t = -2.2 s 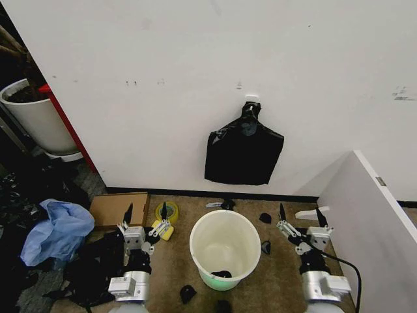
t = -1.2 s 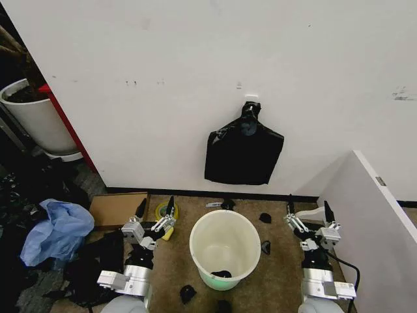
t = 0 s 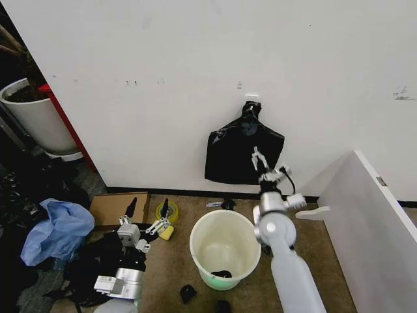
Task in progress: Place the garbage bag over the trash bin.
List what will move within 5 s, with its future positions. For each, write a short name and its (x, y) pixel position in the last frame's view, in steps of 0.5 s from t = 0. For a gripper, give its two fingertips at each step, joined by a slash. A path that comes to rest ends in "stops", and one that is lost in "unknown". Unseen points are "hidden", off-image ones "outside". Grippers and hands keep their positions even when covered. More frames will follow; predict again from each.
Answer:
black garbage bag: (243, 150) (243, 150) (243, 150) (243, 150) (243, 149) (245, 150) (249, 152) (251, 153) stops
robot's left gripper: (138, 200)/(167, 201) (127, 202)/(157, 202) (127, 204)/(157, 204) (126, 206)/(155, 204) (121, 204)/(151, 203) (123, 205)/(152, 203) (123, 202)/(152, 199) (123, 201)/(151, 198) (122, 200)/(151, 198) (122, 201)/(150, 198) (117, 202)/(146, 199)
robot's right gripper: (266, 156)/(257, 144) (259, 139)/(256, 124) (252, 134)/(249, 122) (250, 127)/(248, 122) (250, 127)/(250, 127) (249, 140)/(249, 140) (241, 172)/(241, 172) (240, 198)/(240, 198) (245, 201)/(242, 200) (261, 164)/(249, 156) (254, 159)/(245, 154)

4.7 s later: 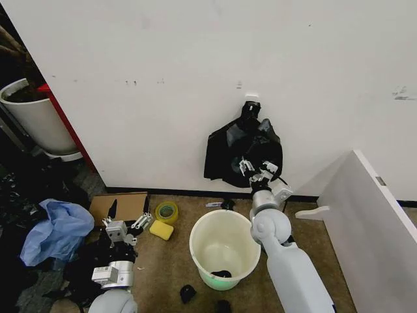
black garbage bag: (251, 154) (255, 154) (258, 154) (260, 159) (257, 161) (249, 158) (244, 156) stops
robot's left gripper: (121, 201)/(150, 198) (118, 203)/(146, 199) (117, 204)/(146, 201) (118, 202)/(147, 198) (119, 198)/(148, 195) (130, 192)/(158, 192) (167, 154)/(189, 166) (201, 148)/(221, 155) (219, 156)/(236, 161) (213, 155)/(219, 157) (215, 155)/(215, 155)
robot's right gripper: (255, 158)/(243, 151) (251, 155)/(246, 152) (252, 166)/(252, 166) (255, 196)/(255, 196) (254, 211)/(254, 211) (253, 201)/(253, 201) (241, 187)/(241, 187) (237, 183)/(237, 183) (236, 182)/(236, 182) (236, 185)/(236, 185) (242, 185)/(237, 186)

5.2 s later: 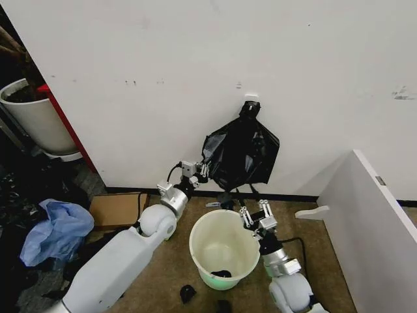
black garbage bag: (240, 155) (238, 157) (238, 158) (237, 158) (237, 159) (233, 172) (230, 185) (228, 197) (229, 207) (226, 222) (223, 233)
robot's left gripper: (212, 156)/(212, 156) (220, 163)/(220, 163) (220, 164)/(220, 164) (214, 164)/(214, 164) (212, 164)/(213, 164) (199, 158)/(199, 158) (192, 177)/(192, 177) (198, 183)/(198, 183) (204, 199)/(204, 199) (204, 212)/(204, 212) (199, 209)/(199, 209)
robot's right gripper: (249, 187)/(238, 191) (270, 161)/(246, 172) (262, 152)/(244, 169) (254, 162)/(246, 171) (255, 166)/(255, 166) (249, 161)/(249, 161) (252, 182)/(252, 182) (256, 192)/(256, 192) (256, 189)/(255, 189) (249, 217)/(249, 217) (247, 215)/(247, 215)

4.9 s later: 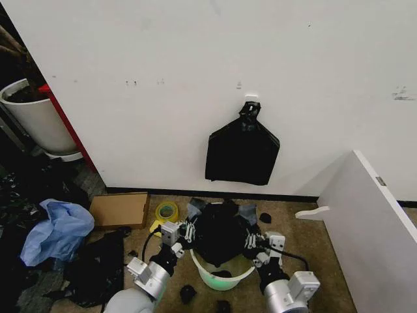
black garbage bag: (223, 230) (225, 242) (226, 248) (224, 251) (222, 254) stops
robot's left gripper: (199, 212)/(199, 212) (201, 225)/(201, 225) (193, 240)/(193, 240) (184, 256)/(184, 256) (176, 261)/(176, 261) (178, 261)/(178, 261) (168, 262)/(176, 262) (160, 260)/(182, 267) (173, 242)/(199, 253) (156, 228)/(184, 229) (150, 224)/(179, 223)
robot's right gripper: (246, 222)/(246, 222) (252, 231)/(252, 231) (263, 257)/(263, 257) (264, 277)/(264, 277) (263, 269)/(263, 269) (261, 257)/(261, 257) (265, 270)/(256, 273) (273, 242)/(249, 249) (263, 205)/(240, 211) (244, 204)/(229, 216) (244, 215)/(236, 221)

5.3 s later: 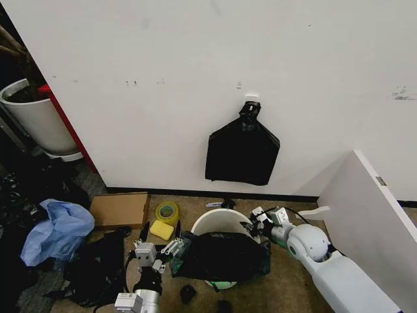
black garbage bag: (220, 257) (227, 249) (234, 242) (232, 244) (231, 249) (233, 249) (234, 249) stops
white and green trash bin: (225, 248) (237, 246) (248, 245) (248, 246) (247, 249) stops
robot's left gripper: (150, 224)/(179, 223) (150, 224)/(178, 222) (152, 220)/(179, 218) (152, 220)/(179, 218) (150, 222)/(177, 219) (144, 227)/(171, 224) (151, 230)/(177, 227) (166, 239)/(191, 238) (202, 240)/(226, 241) (211, 249)/(235, 252) (216, 252)/(235, 254)
robot's right gripper: (244, 221)/(240, 223) (255, 227)/(254, 227) (276, 239)/(275, 239) (274, 252)/(273, 251) (289, 221)/(275, 214) (252, 237)/(236, 242) (247, 233)/(244, 234) (254, 224)/(254, 224) stops

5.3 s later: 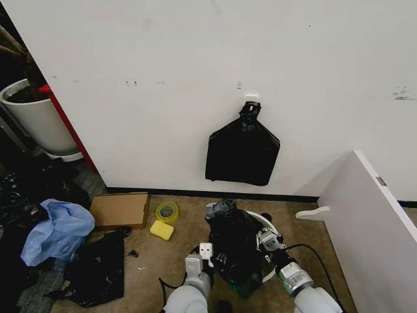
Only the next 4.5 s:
black garbage bag: (236, 246) (224, 236) (222, 230) (228, 223) (233, 212) (221, 211) (218, 202) (219, 201) (224, 202) (226, 203)
white and green trash bin: (246, 250) (228, 252) (223, 243) (223, 238) (220, 239) (213, 215) (208, 205) (212, 204) (217, 204) (219, 206)
robot's left gripper: (216, 251)/(226, 252) (197, 240)/(199, 240) (191, 221)/(192, 221) (190, 221)/(191, 221) (191, 215)/(192, 215) (181, 198)/(183, 198) (174, 191)/(175, 191) (180, 191)/(181, 191) (185, 191)/(186, 191) (187, 192)/(188, 192)
robot's right gripper: (254, 220)/(253, 220) (244, 216)/(244, 216) (259, 218)/(259, 218) (264, 206)/(264, 206) (286, 207)/(286, 207) (263, 220)/(263, 220) (267, 217)/(261, 217) (286, 234)/(263, 234) (250, 225)/(229, 241) (244, 223)/(229, 238)

